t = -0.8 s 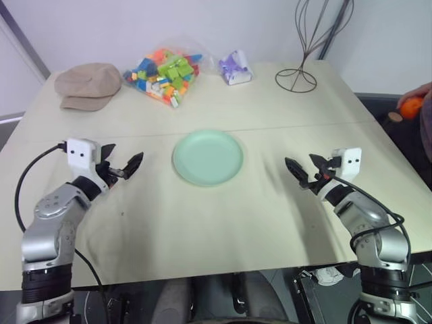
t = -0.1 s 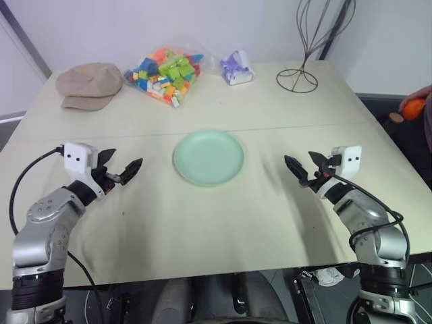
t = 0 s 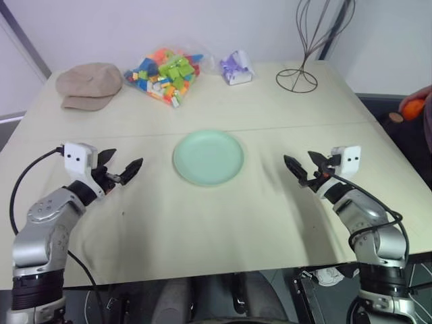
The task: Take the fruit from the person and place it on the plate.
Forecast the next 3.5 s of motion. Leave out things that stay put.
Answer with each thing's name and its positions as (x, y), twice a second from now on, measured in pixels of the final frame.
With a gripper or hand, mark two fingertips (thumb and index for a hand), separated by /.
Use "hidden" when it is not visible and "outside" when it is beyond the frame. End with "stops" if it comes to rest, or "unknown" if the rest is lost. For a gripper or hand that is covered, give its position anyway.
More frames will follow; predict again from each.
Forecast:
orange fruit: (414, 109) (412, 110) (411, 111) (360, 106) (294, 102) (270, 100) (275, 99) (278, 99)
right gripper: (283, 155)/(308, 151) (283, 155)/(307, 151) (283, 155)/(307, 151) (284, 146)/(307, 143) (284, 135)/(306, 133) (279, 115)/(303, 113) (267, 107)/(293, 102) (260, 102)/(287, 96)
person's hand: (425, 104)/(399, 111) (423, 105)/(397, 111) (421, 107)/(396, 111) (370, 97)/(341, 104) (303, 87)/(272, 97) (279, 83)/(244, 93) (285, 84)/(246, 94) (288, 84)/(246, 94)

